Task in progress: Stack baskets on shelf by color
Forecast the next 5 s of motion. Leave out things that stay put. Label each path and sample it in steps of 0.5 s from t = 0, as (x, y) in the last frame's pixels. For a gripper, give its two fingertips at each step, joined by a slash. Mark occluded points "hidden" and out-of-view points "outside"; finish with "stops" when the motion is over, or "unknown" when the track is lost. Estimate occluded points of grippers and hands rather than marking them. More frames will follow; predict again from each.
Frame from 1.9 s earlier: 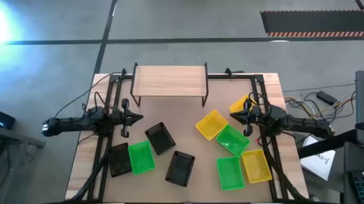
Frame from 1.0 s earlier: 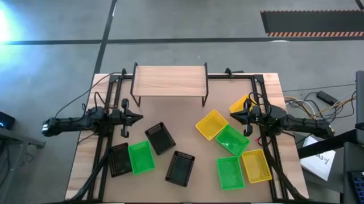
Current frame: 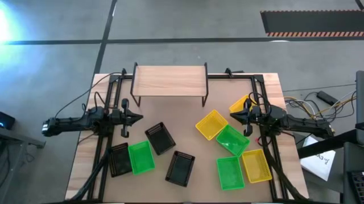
black plastic basket: (160, 138) (160, 138) (160, 138) (160, 138) (160, 138) (160, 138) (160, 138) (160, 136) (169, 134) (181, 78) (191, 76)
robot's left gripper: (145, 117)/(145, 117) (145, 117)/(145, 117) (136, 105)/(136, 105) (155, 109)/(155, 109) (172, 129)/(172, 129) (177, 152)/(178, 155) (168, 149)/(171, 155) (165, 146)/(166, 149) (170, 145)/(170, 145) (183, 92)/(183, 92) (191, 87)/(191, 87)

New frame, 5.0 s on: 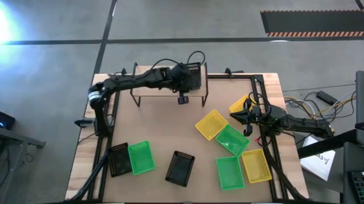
green plastic basket: (141, 157) (141, 157) (141, 157) (141, 157) (141, 157) (141, 157) (141, 157) (144, 149) (158, 115) (167, 82) (171, 73)
robot's left gripper: (191, 87)/(191, 87) (197, 86)/(198, 87) (197, 83)/(198, 88) (184, 106)/(185, 112) (164, 145)/(166, 151) (149, 170)/(150, 174) (144, 168)/(147, 175) (147, 167)/(147, 167) (158, 136)/(158, 136) (170, 87)/(170, 87) (170, 86)/(170, 86)

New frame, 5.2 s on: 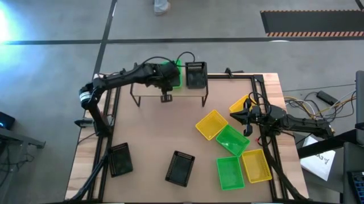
yellow plastic basket: (212, 125) (212, 125) (212, 125) (212, 125) (207, 121) (196, 112) (186, 103) (169, 90) (149, 74) (152, 75) (152, 76)
robot's left gripper: (171, 86)/(171, 86) (175, 84)/(175, 88) (179, 96)/(180, 100) (196, 127)/(195, 132) (205, 133)/(203, 137) (203, 131)/(202, 132) (197, 126)/(197, 126) (164, 94)/(164, 94) (149, 87)/(149, 87) (153, 87)/(153, 88) (156, 80)/(157, 85)

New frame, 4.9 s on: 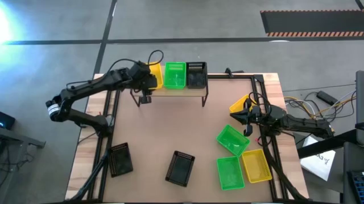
robot's left gripper: (155, 83)/(155, 88) (157, 69)/(158, 71) (164, 70)/(164, 70) (162, 69)/(162, 70) (168, 74)/(168, 75) (182, 113)/(182, 113) (174, 117)/(175, 118) (177, 121)/(178, 127) (176, 124)/(177, 130) (175, 128)/(176, 134) (175, 129)/(176, 134)
robot's right gripper: (230, 115)/(230, 115) (230, 115)/(230, 115) (230, 115)/(230, 115) (230, 115)/(230, 115) (230, 115)/(230, 115) (230, 115)/(230, 115) (230, 115)/(230, 115) (231, 113)/(231, 113) (231, 104)/(231, 104) (233, 116)/(236, 112) (233, 118)/(236, 114)

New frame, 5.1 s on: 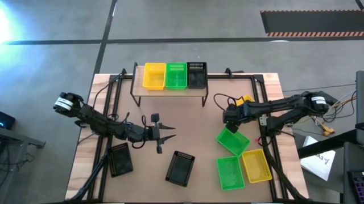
yellow plastic basket: (243, 108) (237, 109) (215, 115) (188, 123) (172, 127) (170, 126) (170, 126) (171, 126) (172, 126) (167, 109) (157, 77)
robot's left gripper: (175, 129)/(176, 134) (176, 128)/(177, 134) (180, 132)/(180, 138) (170, 131)/(172, 137) (164, 130)/(165, 136) (172, 126)/(174, 131) (182, 133)/(184, 141) (177, 131)/(181, 136) (176, 137)/(176, 138) (168, 129)/(168, 129) (156, 82)/(156, 82)
robot's right gripper: (233, 118)/(236, 114) (231, 117)/(231, 117) (222, 146)/(222, 146) (194, 141)/(194, 141) (176, 133)/(174, 130) (206, 133)/(206, 128) (216, 128)/(216, 123) (216, 128)/(216, 124) (217, 129)/(217, 125) (218, 131)/(218, 129) (217, 131)/(217, 129)

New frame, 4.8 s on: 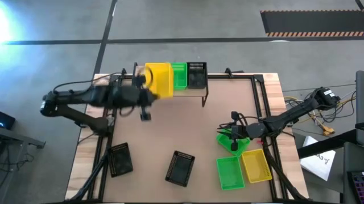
yellow plastic basket: (159, 80) (154, 72) (152, 68) (154, 70) (154, 73) (154, 78) stops
robot's left gripper: (160, 95)/(160, 95) (154, 81)/(154, 81) (153, 79)/(153, 79) (150, 76)/(152, 80) (157, 69)/(160, 73) (161, 79)/(163, 83) (159, 81)/(160, 86) (156, 97)/(157, 101) (155, 88)/(156, 93) (160, 90)/(162, 95) (171, 108)/(173, 113)

